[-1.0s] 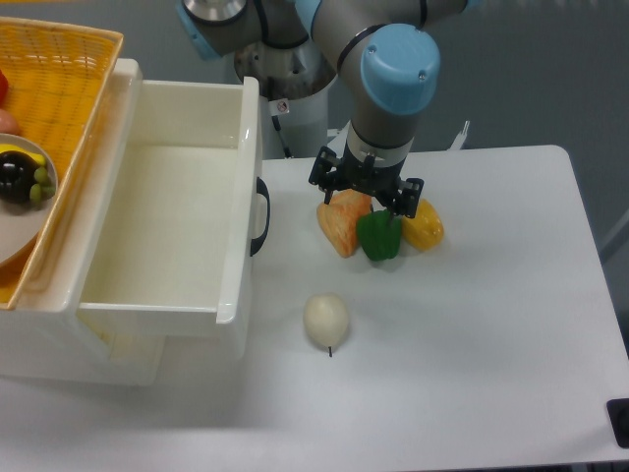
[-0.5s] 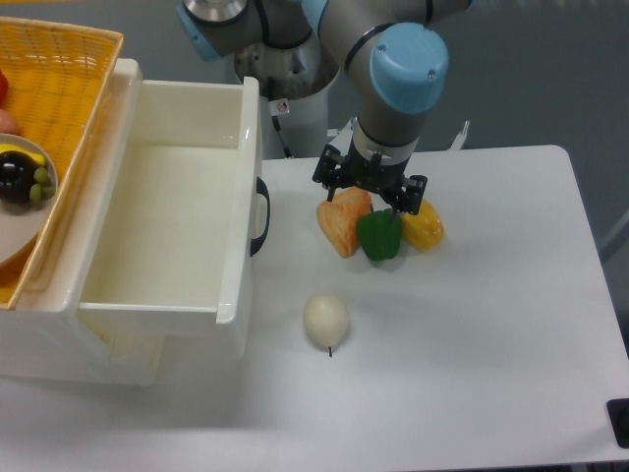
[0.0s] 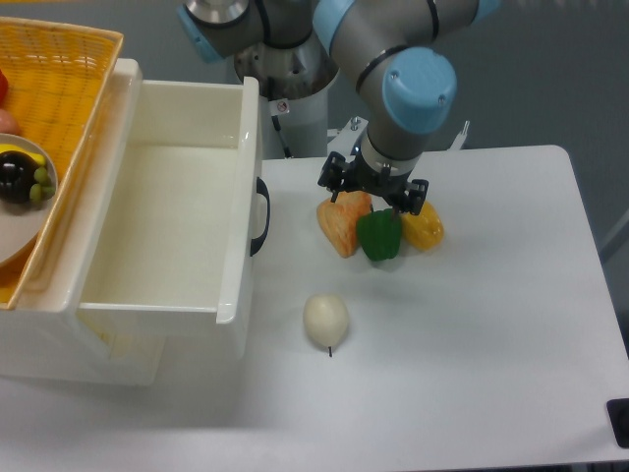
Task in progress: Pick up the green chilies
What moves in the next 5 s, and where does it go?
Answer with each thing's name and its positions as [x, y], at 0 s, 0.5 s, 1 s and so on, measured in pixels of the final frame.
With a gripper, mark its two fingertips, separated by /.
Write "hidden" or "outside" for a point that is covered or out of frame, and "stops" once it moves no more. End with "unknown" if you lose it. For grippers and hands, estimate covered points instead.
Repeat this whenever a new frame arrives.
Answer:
green bell pepper: [378, 235] [378, 235] [378, 235] [378, 235] [378, 235] [378, 235] [379, 235] [379, 234] [380, 234] [388, 236] [395, 234]
gripper: [388, 213]/[334, 196] [386, 220]/[335, 205] [393, 225]/[345, 218] [404, 235]/[358, 230] [406, 243]/[361, 238] [407, 242]/[362, 238] [402, 243]/[358, 239] [400, 245]/[356, 241] [390, 245]/[364, 242] [392, 245]/[372, 243] [407, 243]/[386, 240]

